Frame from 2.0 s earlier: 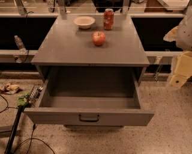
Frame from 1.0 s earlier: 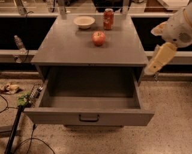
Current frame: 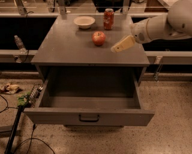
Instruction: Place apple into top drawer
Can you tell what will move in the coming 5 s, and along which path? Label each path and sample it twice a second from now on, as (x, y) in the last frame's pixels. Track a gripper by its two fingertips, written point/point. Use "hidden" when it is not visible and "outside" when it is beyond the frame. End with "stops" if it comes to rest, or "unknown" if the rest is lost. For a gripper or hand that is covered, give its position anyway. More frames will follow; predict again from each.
red apple: (99, 38) (99, 38) (99, 38) (99, 38) (99, 38) (98, 38) (98, 38) (105, 41) (112, 45) (117, 50) (118, 61)
robot gripper with yellow fingers: (112, 50)/(130, 26) (112, 49)/(130, 26) (106, 48)/(124, 28) (98, 47)/(116, 28) (92, 44)/(108, 28) (91, 43)/(105, 31) (91, 43)/(101, 33) (97, 46)/(107, 37) (103, 50)/(113, 40) (108, 55)/(117, 46) (108, 66)/(118, 56)

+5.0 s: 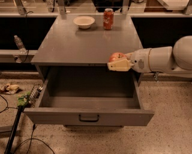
red apple: (118, 61) (114, 71) (111, 81) (110, 84) (108, 91) (104, 94) (102, 94) (104, 95) stops
robot gripper with yellow fingers: (108, 66)/(118, 56) (105, 77)/(114, 66) (103, 87)/(110, 75) (102, 90)/(110, 78) (101, 96)/(107, 85) (98, 100)/(105, 88) (96, 101)/(103, 88) (98, 103)/(107, 83) (102, 102)/(114, 81) (110, 98)/(120, 80) (122, 82)/(126, 74)

